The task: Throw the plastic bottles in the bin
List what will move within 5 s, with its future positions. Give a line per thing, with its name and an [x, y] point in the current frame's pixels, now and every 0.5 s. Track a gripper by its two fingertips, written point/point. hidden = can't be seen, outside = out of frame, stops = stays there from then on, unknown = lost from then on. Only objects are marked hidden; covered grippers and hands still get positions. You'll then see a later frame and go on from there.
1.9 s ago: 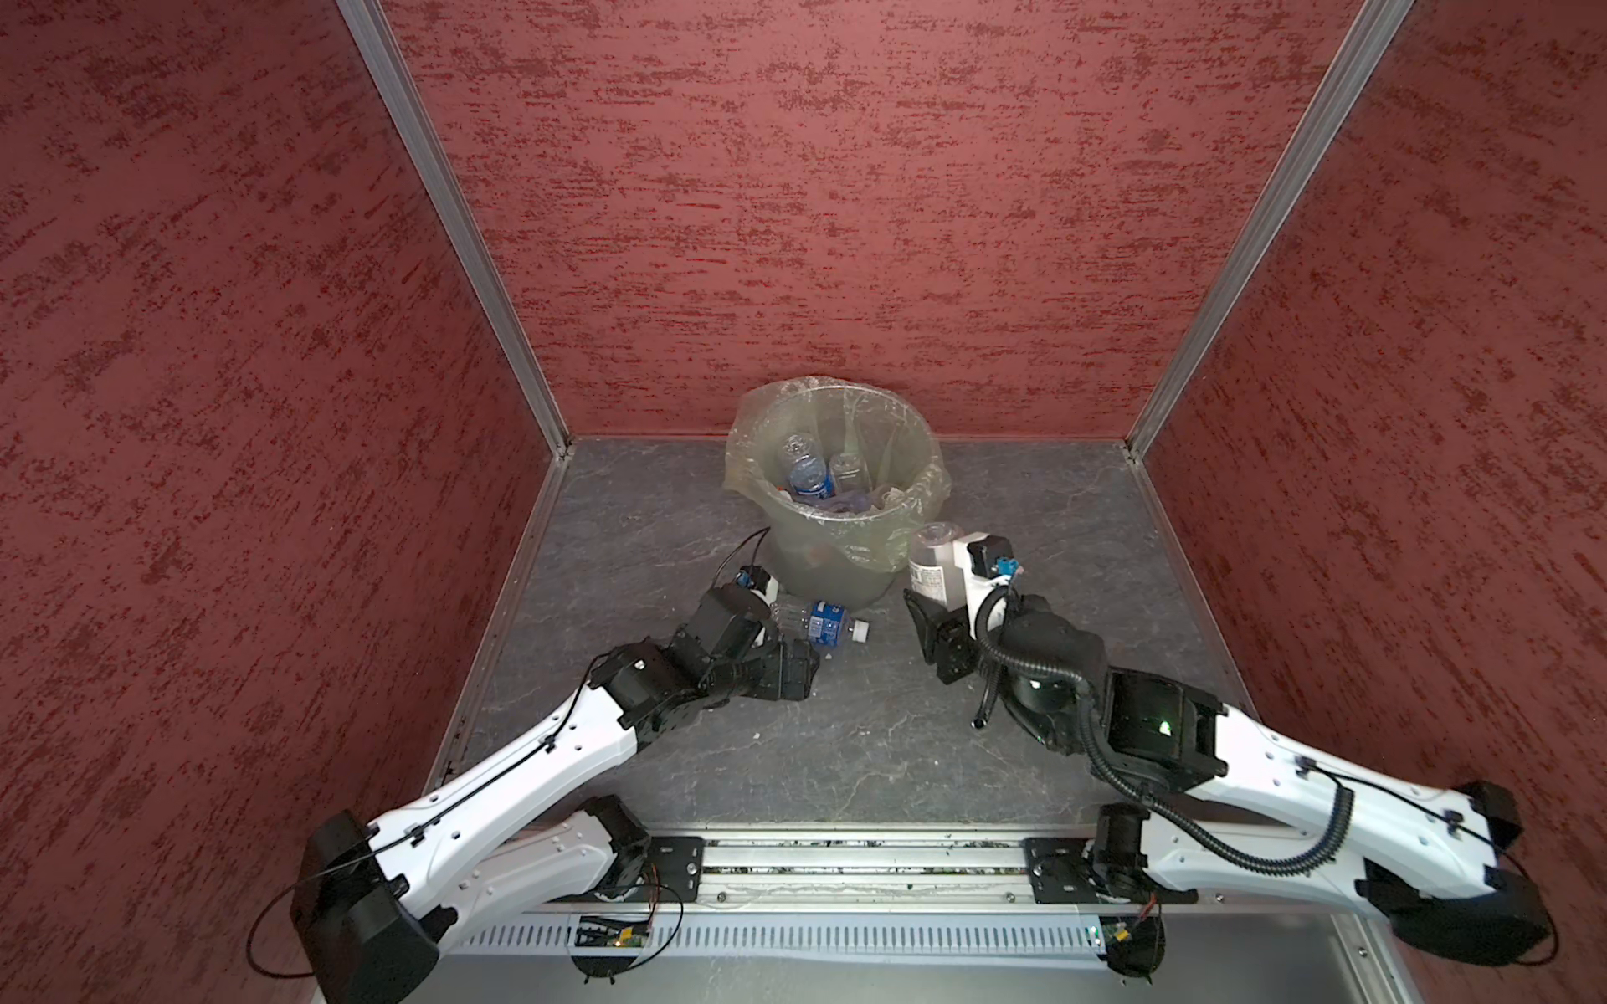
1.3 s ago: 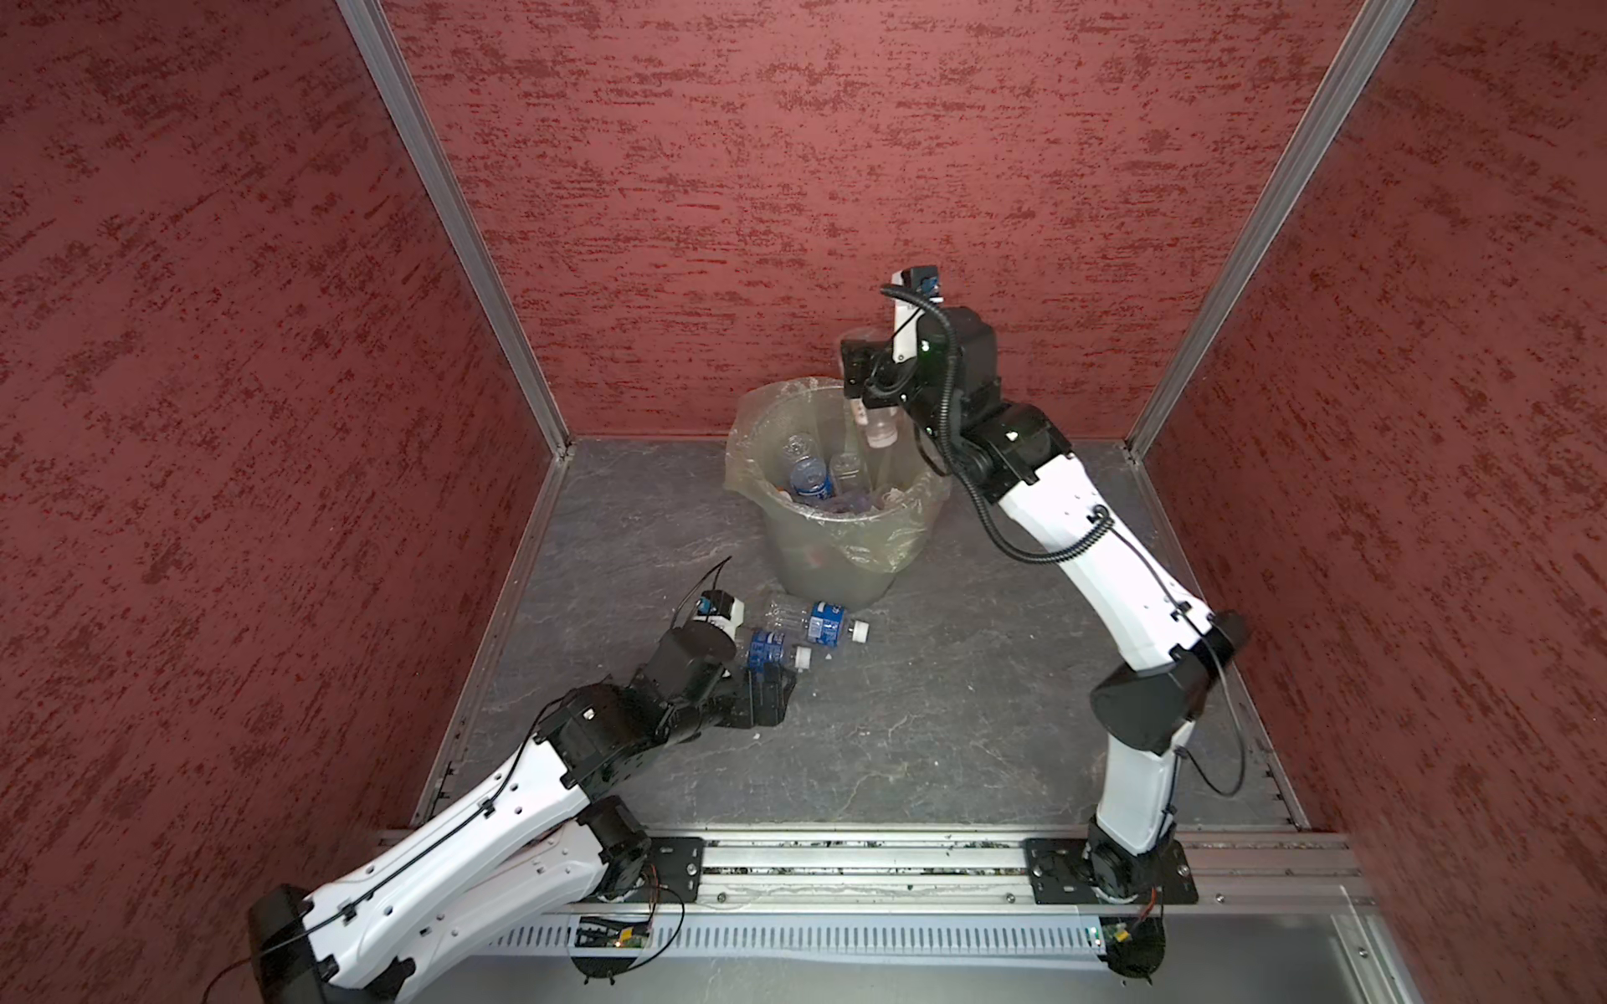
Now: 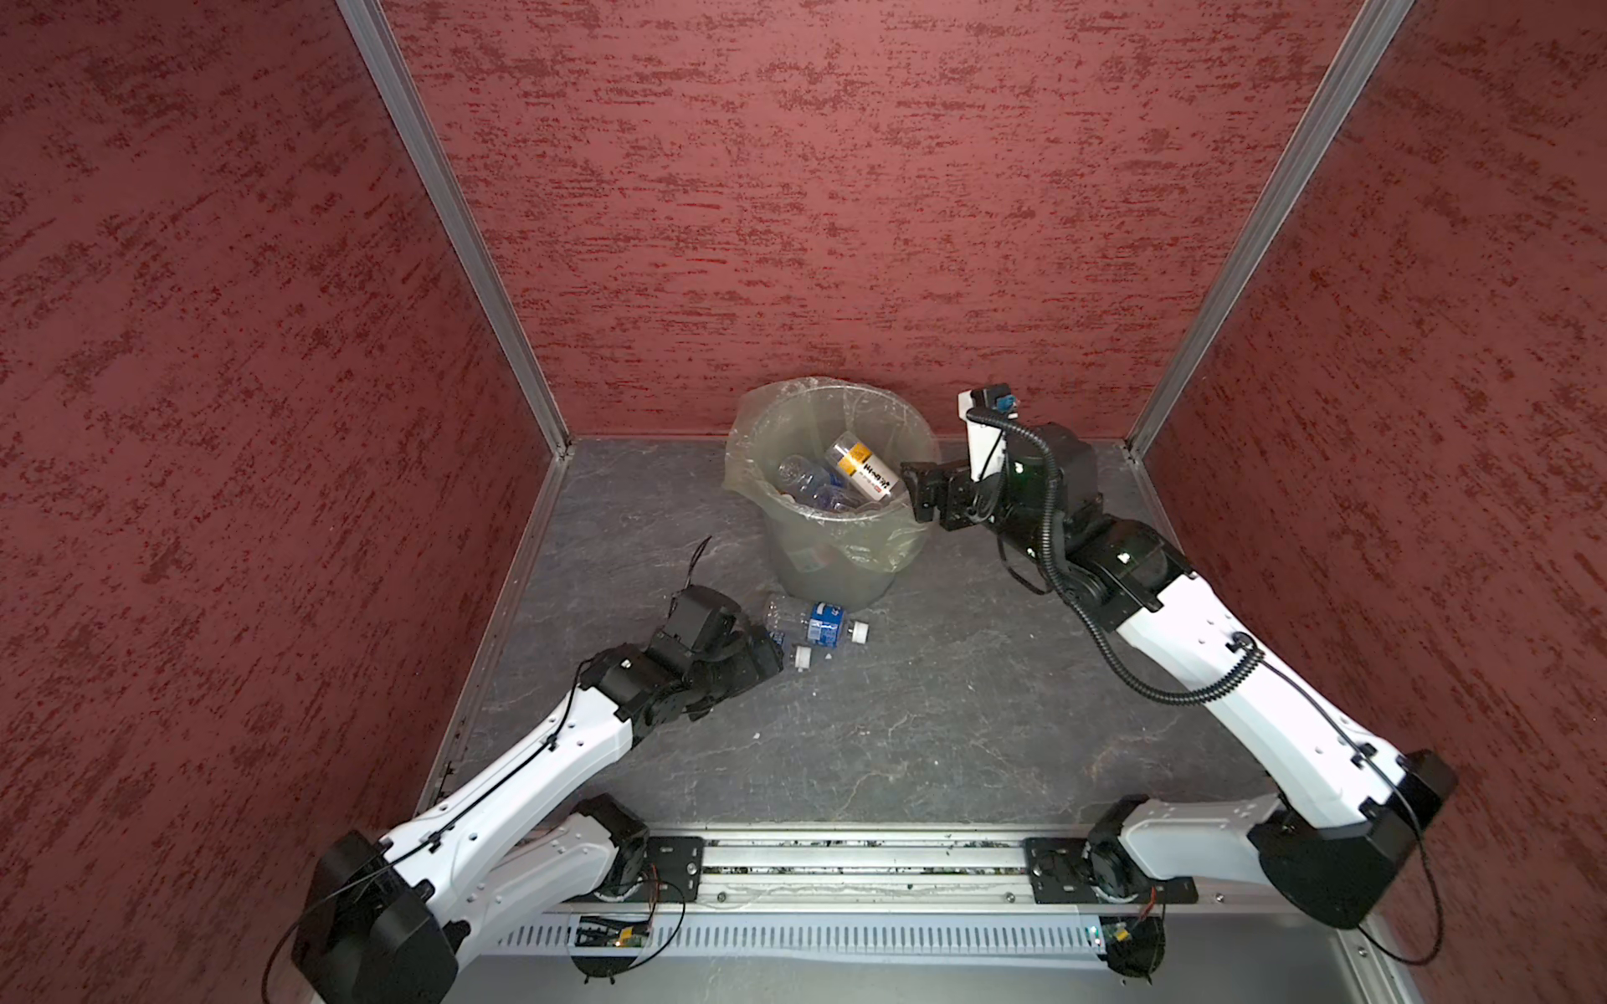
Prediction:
clear bottle with blue label: [761, 650] [761, 655] [761, 655] [761, 655] [760, 657] [758, 661] [754, 663] [751, 666] [746, 668] [737, 672] [726, 683]
robot's left gripper: [726, 684]/[781, 652] [720, 686]/[763, 637] [728, 682]/[763, 628] [734, 676]/[766, 621] [733, 683]/[760, 632] [739, 679]/[761, 638] [743, 677]/[772, 640] [746, 668]/[771, 643] [742, 668]/[767, 648] [730, 661]/[757, 647] [718, 671]/[746, 665]
robot's right gripper: [906, 465]/[970, 452] [912, 477]/[976, 464] [924, 498]/[987, 485] [927, 562]/[984, 548] [921, 590]/[973, 575] [919, 592]/[970, 577] [913, 598]/[964, 584] [912, 600]/[963, 585] [907, 621]/[957, 604] stops

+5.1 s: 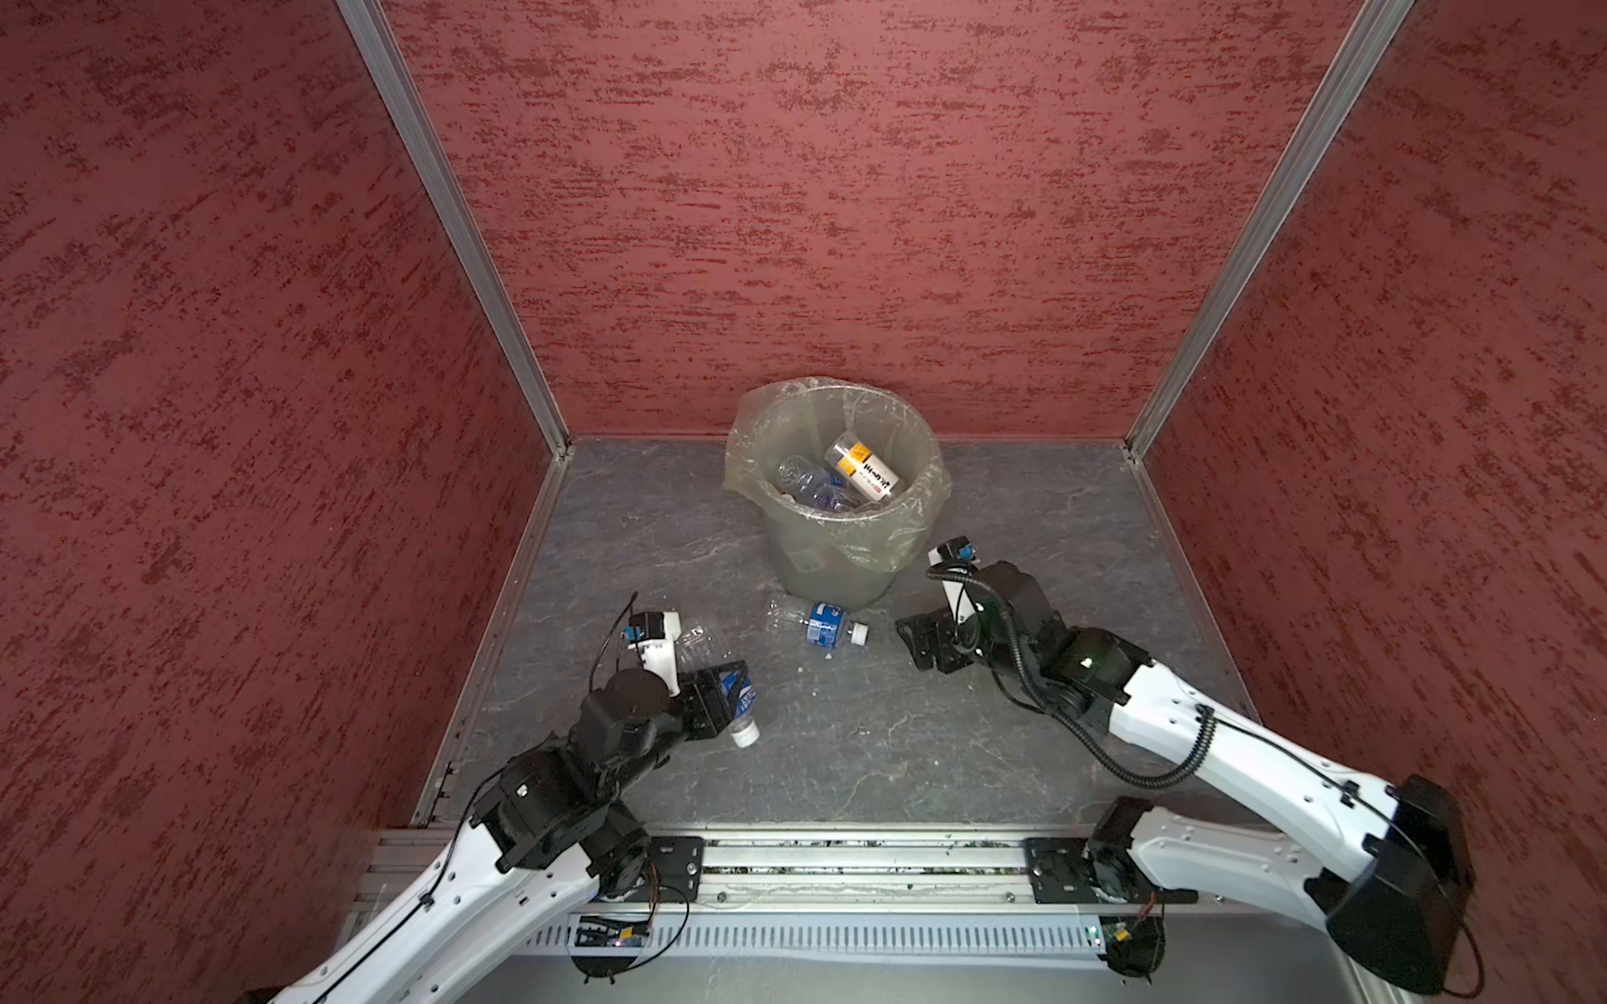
clear bottle with blue label: [723, 685] [715, 686] [757, 539] [802, 448] [829, 459] stops
robot's left gripper: [717, 673]/[745, 668] [706, 677]/[735, 675] [746, 570]/[782, 570] [791, 399]/[842, 386] [764, 392]/[818, 383] [732, 431]/[784, 420] [708, 513]/[757, 499] [667, 601]/[714, 574] [655, 637]/[698, 603] stops
robot's right gripper: [897, 627]/[947, 608] [893, 626]/[944, 607] [893, 627]/[943, 608] [900, 620]/[952, 603] [884, 638]/[935, 615] [850, 644]/[900, 610] [814, 654]/[861, 610] [794, 659]/[835, 610] [777, 656]/[813, 606] [776, 649]/[810, 601] [783, 670]/[813, 623]

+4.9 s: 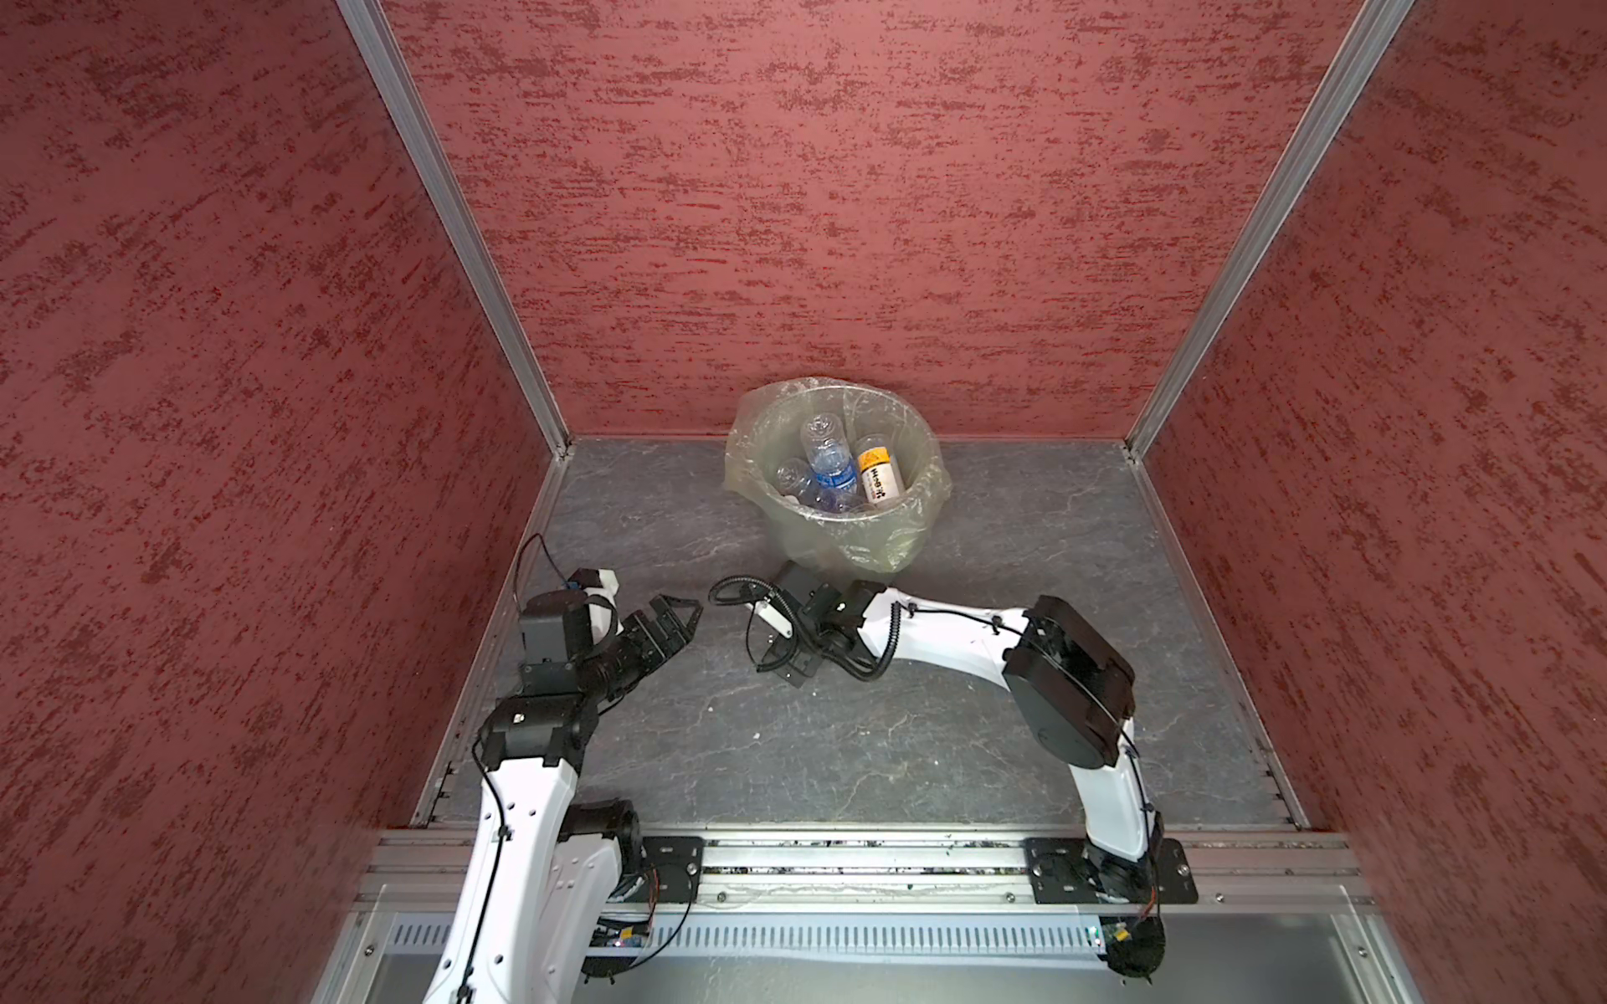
clear bottle with blue label: hidden [819, 658] [819, 658] [821, 655] [852, 672] [899, 671] [946, 660] [961, 639] [908, 432] [845, 459] [849, 464]
robot's left gripper: [658, 641]/[699, 607] [660, 643]/[701, 607] [665, 647]/[705, 612] [669, 653]/[709, 619] [689, 659]/[732, 631] [718, 666]/[766, 649] [739, 672]/[791, 664] [747, 673]/[803, 677] [741, 670]/[797, 676] [734, 672]/[791, 677] [737, 651]/[795, 653]
robot's right gripper: [778, 662]/[809, 615] [792, 680]/[823, 632] [794, 683]/[824, 638] [798, 674]/[820, 643] [823, 683]/[847, 653] [857, 677]/[885, 652] [910, 658]/[943, 639] [932, 635]/[968, 620] [881, 427]/[926, 417] [847, 373]/[917, 360] [931, 377]/[1005, 371]

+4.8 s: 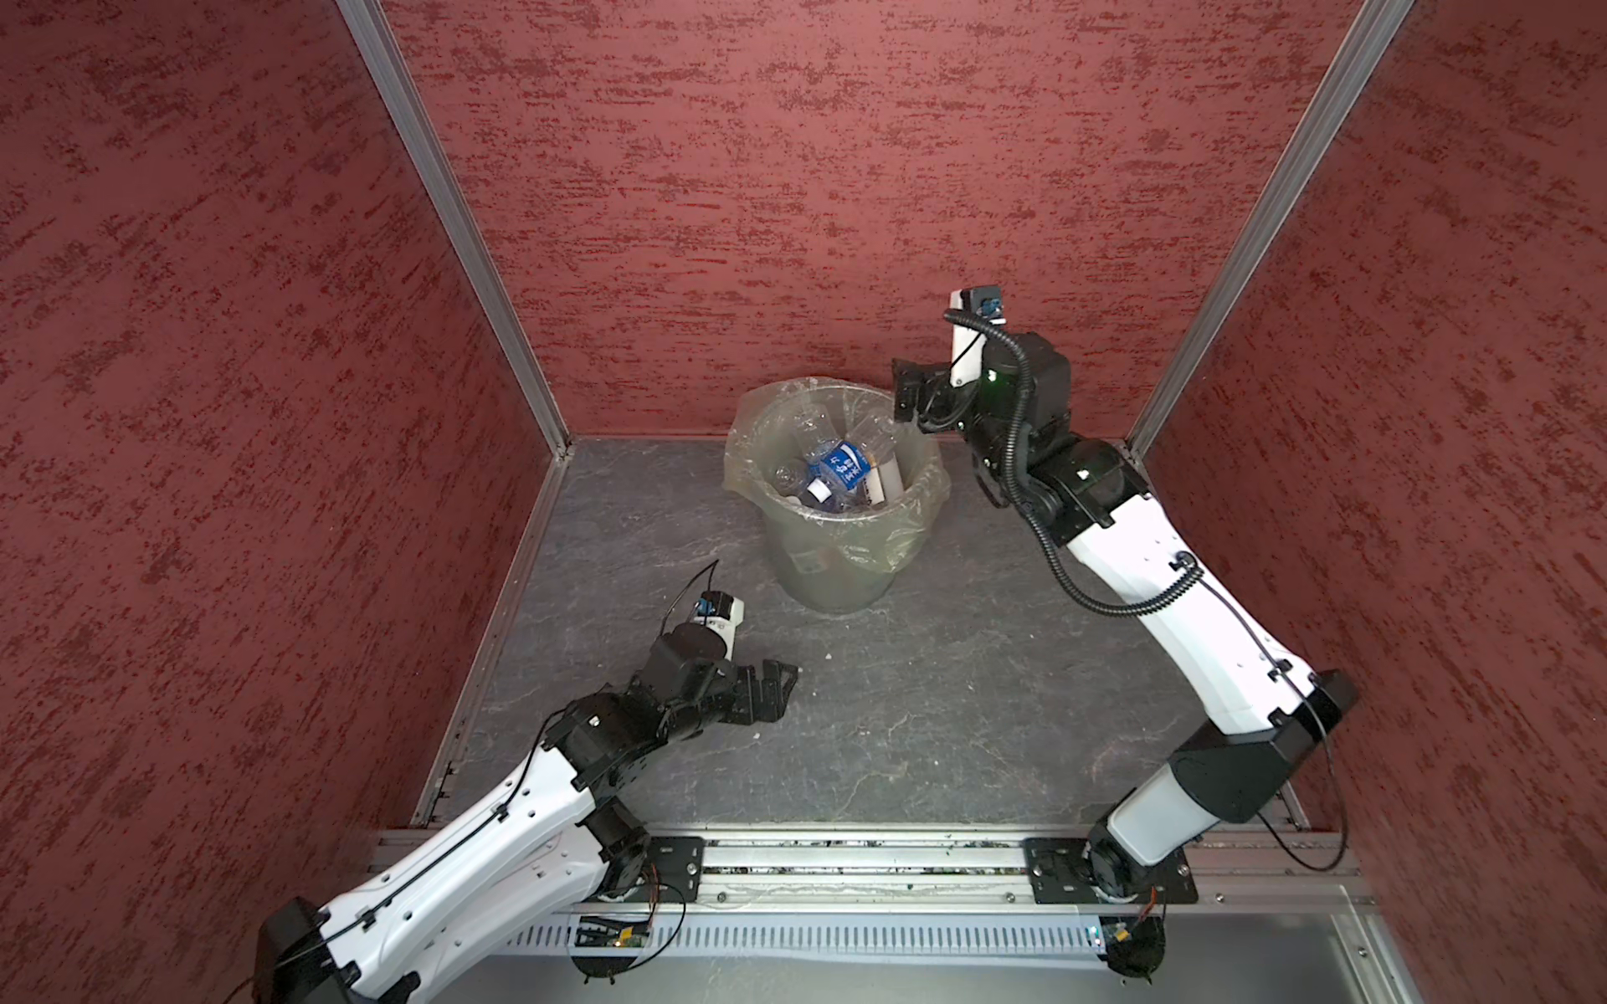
robot's left gripper: [737, 669]/[795, 673] [732, 617]/[788, 612] [708, 569]/[761, 555] [688, 525]/[747, 514] [662, 521]/[725, 516] [612, 515]/[677, 505] [610, 555]/[673, 547] [616, 572]/[676, 564] [624, 564]/[681, 561] [635, 555]/[691, 555] [636, 556]/[691, 556]
robot's right gripper: [902, 361]/[978, 353] [979, 402]/[1052, 403] [1028, 436]/[1101, 445] [1056, 464]/[1126, 481] [1052, 498]/[1117, 514] [1051, 491]/[1117, 504] [1043, 498]/[1109, 508] [1042, 510]/[1106, 517] [1045, 509]/[1110, 514] [1039, 517]/[1105, 521] [1044, 540]/[1109, 546]

